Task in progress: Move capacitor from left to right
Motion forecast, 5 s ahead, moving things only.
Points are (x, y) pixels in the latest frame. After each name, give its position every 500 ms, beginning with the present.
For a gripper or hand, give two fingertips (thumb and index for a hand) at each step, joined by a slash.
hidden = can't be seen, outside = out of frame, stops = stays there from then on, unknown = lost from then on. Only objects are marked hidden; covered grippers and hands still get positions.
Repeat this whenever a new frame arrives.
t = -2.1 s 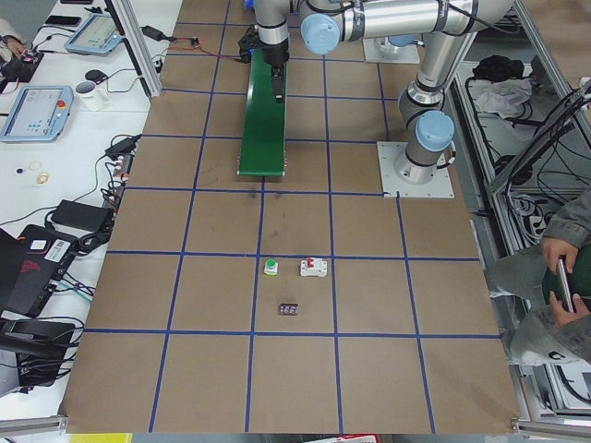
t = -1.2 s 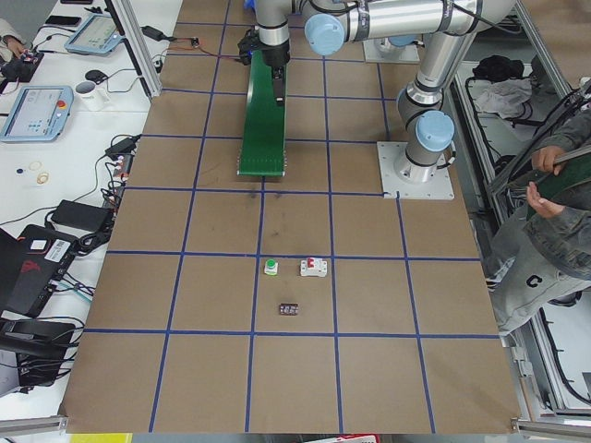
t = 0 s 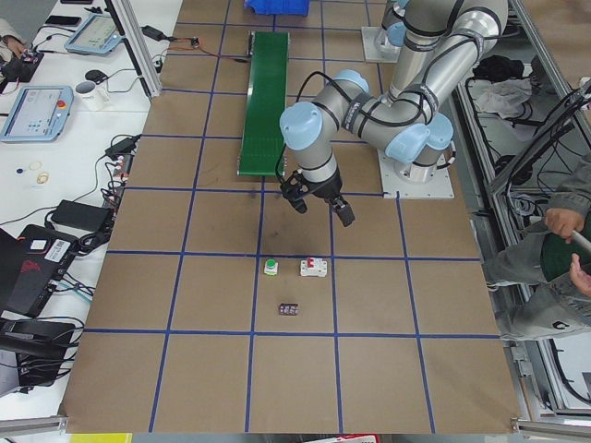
human hand on the left: (574, 236)/(565, 238) (571, 238)/(561, 240) (567, 240)/(556, 241) (565, 239)/(554, 241) (565, 237)/(553, 240) (565, 236)/(552, 239) (565, 237)/(551, 240) (564, 238)/(551, 241) (563, 239)/(549, 242) stops
human hand on the right: (574, 256)/(572, 268) (572, 258)/(569, 270) (569, 260)/(566, 273) (568, 260)/(565, 273) (568, 259)/(565, 272) (568, 259)/(564, 270) (569, 262)/(562, 266) (570, 265)/(560, 263) stops
robot's left gripper: (347, 222)/(329, 200) (329, 265)/(323, 237) (306, 286)/(304, 257) (299, 316)/(297, 288) (289, 316)/(285, 288) (298, 320)/(295, 294) (305, 323)/(303, 298) (296, 318)/(297, 292) (272, 302)/(276, 275) (278, 311)/(284, 283) (284, 316)/(289, 288)

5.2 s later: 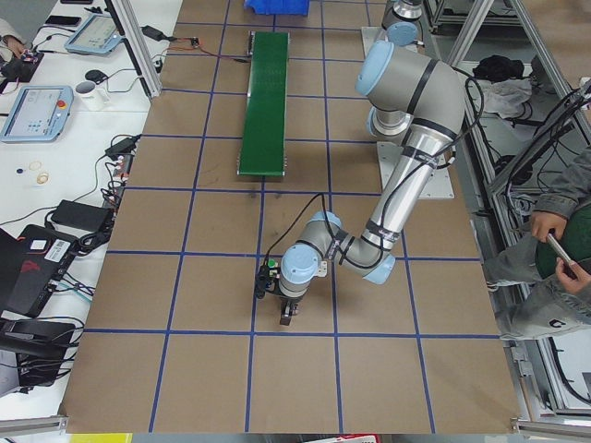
small dark cylindrical capacitor: (289, 309) (289, 309) (289, 309) (289, 308) (279, 290) (269, 272) (260, 243) (251, 196) (246, 164) (246, 156) (247, 153)
human hand on the left: (558, 238)/(544, 242) (556, 236)/(542, 239) (555, 233)/(541, 236) (554, 231)/(539, 233) (553, 229)/(539, 232) stops
human hand on the right: (570, 263)/(559, 259) (569, 259)/(558, 256) (567, 256)/(557, 252) (566, 252)/(556, 249) (566, 250)/(554, 248) stops
robot's left gripper: (285, 317)/(289, 289) (289, 320)/(293, 292) (292, 317)/(294, 297) (294, 316)/(295, 305) (293, 316)/(295, 306) (291, 308)/(292, 297) (261, 249)/(263, 240) (249, 185)/(251, 177) (252, 168)/(255, 161) (252, 157)/(255, 150) (251, 161)/(254, 154)

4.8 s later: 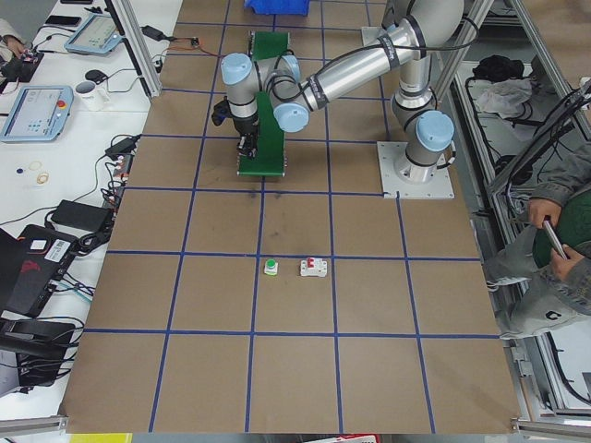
small dark cylindrical capacitor: (246, 151) (248, 155) (251, 157) (256, 157) (260, 157) (262, 143) (262, 132) (263, 125) (264, 118) (264, 111) (265, 104)
human hand on the left: (552, 226)/(539, 228) (552, 226)/(539, 228) (552, 226)/(539, 228) (552, 226)/(539, 228) (552, 226)/(539, 228) (552, 227)/(539, 229) (540, 218)/(528, 220) (511, 195)/(501, 197) outside outside outside
human hand on the right: (565, 246)/(552, 250) (565, 246)/(552, 250) (565, 246)/(552, 250) (565, 246)/(552, 251) (565, 246)/(552, 251) (565, 246)/(550, 251) (551, 249)/(539, 255) (517, 254)/(514, 263) outside outside outside
robot's left gripper: (250, 160)/(254, 153) (253, 161)/(255, 154) (256, 161)/(257, 154) (264, 162)/(265, 155) (266, 164)/(266, 155) (262, 161)/(264, 142) (244, 142)/(247, 122) (241, 137)/(245, 117) (243, 132)/(246, 113) (247, 123)/(247, 104) (267, 116)/(265, 95)
robot's right gripper: outside outside outside outside outside outside outside outside outside outside (269, 13)/(270, 3)

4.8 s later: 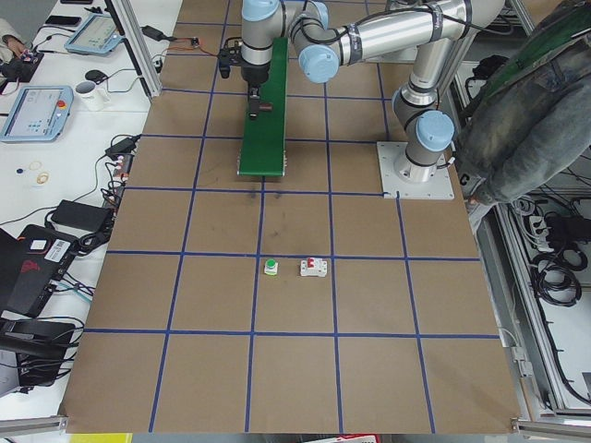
small dark cylindrical capacitor: (265, 107) (265, 101) (266, 94) (266, 90) hidden hidden hidden hidden hidden hidden hidden
robot's left gripper: (259, 118)/(258, 97) (271, 114)/(270, 92) (274, 112)/(274, 91) (275, 115)/(275, 94) stops
robot's right gripper: (270, 8)/outside (267, 19)/(269, 10) (269, 30)/(271, 22) (271, 40)/(273, 32) (274, 46)/(276, 36) (273, 49)/(275, 41) (273, 51)/(275, 44) (272, 57)/(274, 49) (268, 56)/(271, 49) (273, 55)/(274, 52) (269, 38)/(271, 35)

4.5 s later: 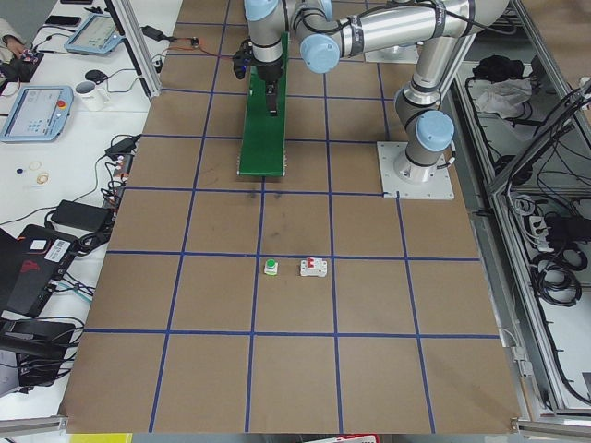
robot's right gripper: (273, 55)/(274, 52) (269, 35)/(271, 32) (271, 1)/outside outside outside outside outside outside outside outside outside

